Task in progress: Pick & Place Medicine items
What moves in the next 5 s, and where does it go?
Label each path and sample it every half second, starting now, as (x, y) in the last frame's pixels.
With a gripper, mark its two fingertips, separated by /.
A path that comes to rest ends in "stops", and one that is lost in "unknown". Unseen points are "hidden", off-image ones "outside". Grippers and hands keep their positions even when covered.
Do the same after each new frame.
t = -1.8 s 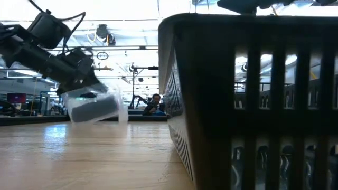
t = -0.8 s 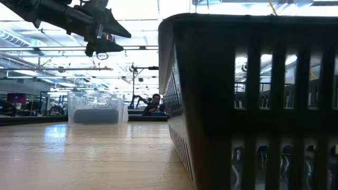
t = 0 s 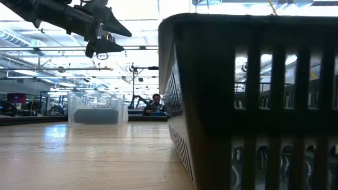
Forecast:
brown pill bottle: hidden (266, 53) hidden hidden (163, 24) (133, 49) (108, 80) (102, 101) (106, 103) stops
robot's left gripper: (126, 49)/(132, 35) (135, 48)/(140, 36) (157, 36)/(158, 24) (171, 33)/(175, 23) (172, 30)/(173, 26) (132, 38)/(133, 37) (110, 77)/(111, 78) (108, 93)/(110, 95) (105, 85)/(110, 89) (69, 78)/(77, 82) (71, 92)/(80, 95)
robot's right gripper: outside (246, 56)/(246, 53) (184, 48)/(185, 49) (171, 51)/(173, 52) (170, 48)/(172, 51) (178, 39)/(180, 43) (179, 40)/(181, 45) (179, 42)/(181, 47) (179, 43)/(181, 47) (180, 47)/(182, 51) (180, 47)/(182, 50)

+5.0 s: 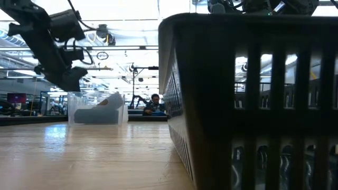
clear plastic bin: (96, 109) (105, 109) (110, 109) stops
dark gray bottle: (96, 116) (106, 116) (111, 116) stops
brown pill bottle: (108, 105) (117, 105) (122, 105) stops
white narrow-necked bottle: hidden (78, 112) (78, 112) (78, 112) (78, 112) (78, 112) (78, 112) (78, 111) (80, 105) (92, 88) (116, 66)
robot's left gripper: (71, 92)/(80, 95) (83, 97)/(91, 99) (85, 72)/(93, 73) (71, 86)/(82, 87) (71, 94)/(83, 96) (72, 103)/(84, 106) (73, 107)/(84, 110) (75, 108)/(83, 110) (76, 101)/(82, 102) (89, 83)/(95, 83) (117, 62)/(121, 58)

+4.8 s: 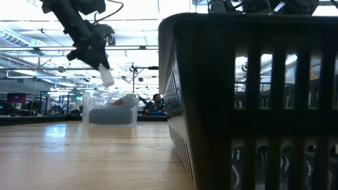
white narrow-necked bottle: (106, 75) (132, 52) (159, 28) (162, 26) (163, 23) (164, 18) (165, 12) (166, 8) (161, 14) (157, 19) (154, 27)
robot's left gripper: (103, 72)/(108, 69) (142, 44)/(144, 39) (158, 25)/(159, 18) (160, 22)/(162, 15) (162, 20)/(164, 13) (164, 4)/outside (151, 1)/outside (149, 26)/(151, 16) (157, 19)/(157, 3) (162, 22)/(162, 5) (166, 20)/(166, 9)
robot's right gripper: (180, 47)/(182, 52) (171, 34)/(174, 46) (163, 34)/(165, 46) (163, 33)/(164, 44) (163, 35)/(164, 41) (164, 34)/(166, 39) (164, 28)/(166, 33) (163, 20)/(166, 26) (163, 25)/(165, 31) (151, 22)/(154, 28) (150, 24)/(152, 30)

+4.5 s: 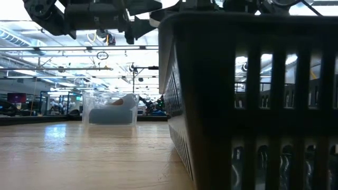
white narrow-necked bottle: (157, 19) (154, 27) (152, 34) (150, 38) (150, 35) (149, 32) (149, 29) (149, 30) (159, 25) (182, 3) (242, 79)
robot's left gripper: (162, 22)/(162, 5) (166, 20)/(166, 9) (163, 25)/(163, 19) (162, 44)/(162, 38) (162, 26)/(154, 13) (166, 36)/(160, 23) (164, 36)/(157, 21) (168, 41)/(160, 24) (166, 29)/(156, 2) (157, 43)/(162, 28) (157, 43)/(163, 27)
robot's right gripper: (151, 22)/(154, 28) (150, 24)/(152, 30) (155, 45)/(157, 52) (176, 14)/(175, 22) (166, 25)/(161, 25) (162, 22)/(154, 22) (159, 34)/(150, 32) (157, 32)/(150, 31) (168, 26)/(161, 27) (198, 0)/(185, 4) (247, 81)/(224, 78)

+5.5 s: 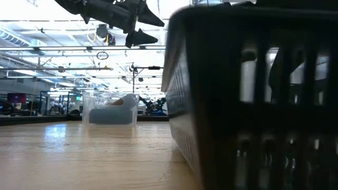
white narrow-necked bottle: (253, 87) (268, 90) (282, 94) (312, 106) stops
black slotted basket: (262, 101) (264, 103) (266, 105) stops
robot's left gripper: (158, 41)/(164, 25) (158, 41)/(164, 25) (158, 42)/(164, 26) (156, 47)/(162, 32) (127, 60)/(137, 54) (89, 81)/(104, 81) (73, 101)/(89, 103) (62, 120)/(79, 120) (70, 120)/(85, 119) (76, 121)/(91, 121) (78, 123)/(92, 124)
robot's right gripper: (257, 101)/(234, 96) (255, 104)/(228, 98) (249, 102)/(220, 95) (226, 78)/(205, 72) outside (220, 8)/(220, 12) (222, 25)/(222, 27) stops

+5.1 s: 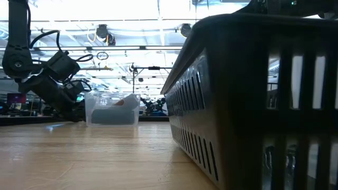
brown pill bottle: (125, 105) (125, 105) (125, 105) (126, 105) (127, 105) (127, 105) (128, 105) (131, 105) stops
small white container with pink label: hidden hidden hidden (82, 116) (83, 115) (85, 115) (86, 114) (94, 98) (107, 81) (140, 63) hidden
robot's left gripper: (79, 123)/(92, 123) (82, 122)/(88, 123) (81, 123)/(92, 122) (81, 122)/(96, 121) (82, 119)/(98, 117) (82, 120)/(96, 118) (85, 119)/(93, 118) (94, 107)/(101, 106) (106, 89)/(110, 85) (142, 67)/(143, 62) (177, 87)/(179, 86)
robot's right gripper: (222, 25)/(222, 27) (222, 26)/(222, 28) (222, 26)/(222, 28) (222, 26)/(222, 28) (221, 29)/(222, 30) (222, 30)/(222, 31) (222, 30)/(222, 31) (222, 30)/(222, 31) (221, 29)/(221, 31) (207, 31)/(206, 34) (183, 51)/(181, 54)

